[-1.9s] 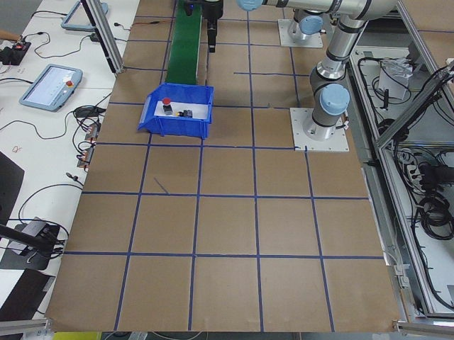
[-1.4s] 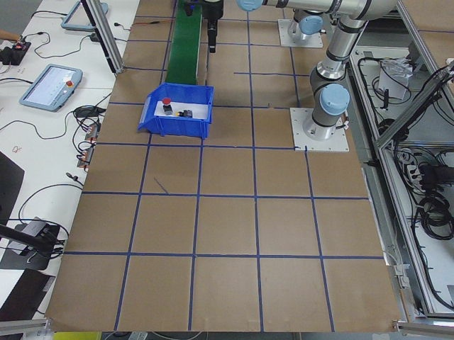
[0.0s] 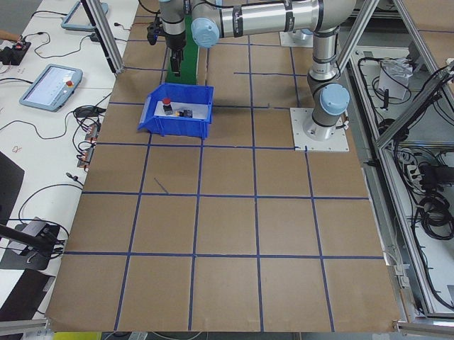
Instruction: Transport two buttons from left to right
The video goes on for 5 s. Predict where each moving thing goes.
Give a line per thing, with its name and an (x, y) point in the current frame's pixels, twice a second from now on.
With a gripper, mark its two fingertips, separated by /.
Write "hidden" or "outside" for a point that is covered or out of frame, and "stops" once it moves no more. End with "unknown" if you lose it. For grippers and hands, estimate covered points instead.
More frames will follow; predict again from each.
red push button: (167, 107) (167, 107) (167, 107) (167, 107) (167, 107) (167, 107) (169, 102) (175, 82) (181, 61) (180, 66) (179, 72)
robot's left gripper: (179, 76)/(182, 61) (168, 90)/(169, 75) (163, 101)/(163, 86) (166, 106)/(165, 92) (166, 108)/(164, 95) (167, 109)/(165, 97) (167, 109)/(166, 102) (166, 95)/(166, 88) (181, 64)/(180, 58) (182, 62)/(183, 56) (179, 73)/(180, 68)

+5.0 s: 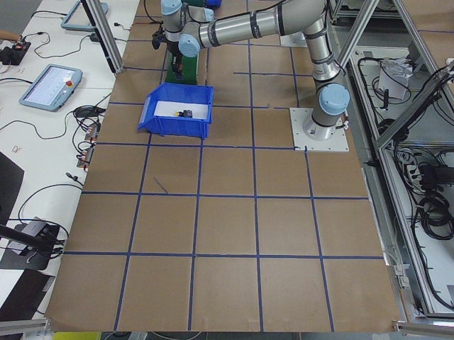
robot's left gripper: (178, 74)/(180, 68) (178, 77)/(179, 71) (176, 72)/(179, 59) (177, 68)/(179, 54) (178, 89)/(177, 75) (176, 107)/(175, 93) (180, 114)/(179, 100) (178, 114)/(177, 99) (176, 115)/(175, 101) (175, 117)/(174, 103) (175, 120)/(175, 107)

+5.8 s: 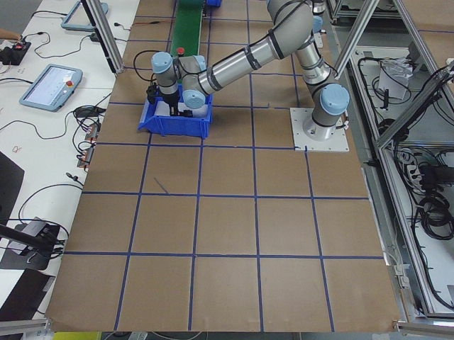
yellow push button: (184, 113) (185, 107) (186, 100) (185, 83) (184, 65) (180, 58) (181, 65) (182, 70) stops
robot's left gripper: (177, 121)/(177, 113) (176, 119)/(176, 113) (178, 105)/(178, 99) (178, 86)/(177, 79) (178, 68)/(177, 61) (172, 64)/(172, 57) (173, 71)/(174, 65) (175, 76)/(176, 71) (175, 78)/(177, 73) (172, 76)/(175, 64) (189, 62)/(191, 49)

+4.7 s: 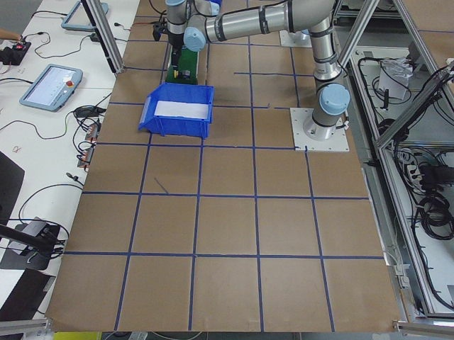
yellow push button: (182, 74) (182, 72) (182, 70) (182, 68) (183, 67) (183, 65) (183, 63) (183, 61) (183, 60) stops
robot's left gripper: (175, 70)/(178, 57) (203, 58)/(205, 45) (220, 55)/(219, 41) (223, 46)/(222, 33) (224, 46)/(224, 33) (219, 45)/(220, 32) (221, 52)/(223, 38) (217, 61)/(219, 47) (221, 60)/(222, 47) stops
robot's right gripper: outside (213, 7)/outside (206, 10)/(206, 2) (198, 13)/(199, 4) (194, 16)/(195, 8) (192, 16)/(193, 8) (191, 19)/(192, 11) (190, 23)/(190, 14) (188, 23)/(189, 15) (187, 26)/(188, 18) (185, 28)/(187, 20)

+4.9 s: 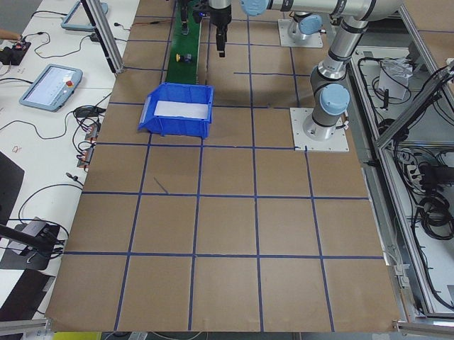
red push button: (185, 28) (185, 25) (184, 13) hidden hidden hidden hidden hidden hidden hidden hidden
yellow push button: (184, 58) (184, 56) (184, 55) (184, 53) (185, 51) (185, 50) (185, 48) (185, 47) (185, 45) stops
robot's right gripper: (186, 27)/(187, 19) (184, 27)/(185, 20) (184, 13)/(185, 9) outside outside outside outside outside outside outside outside

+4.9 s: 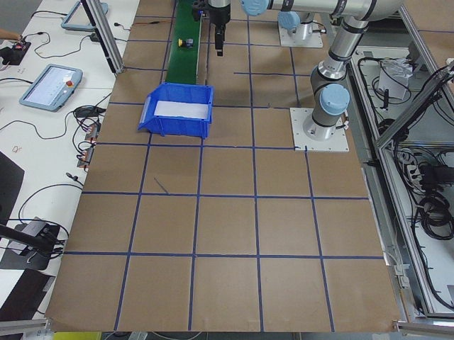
yellow push button: (186, 42) (186, 41) (186, 40) (186, 39) (186, 37) (187, 36) (187, 35) (187, 34) (187, 32) stops
robot's right gripper: outside outside outside (194, 0)/outside (194, 9)/(195, 0) (192, 16)/(193, 7) (191, 25)/(192, 15) (190, 30)/(192, 21) (190, 32)/(192, 23) (190, 33)/(192, 24) (190, 35)/(192, 27)

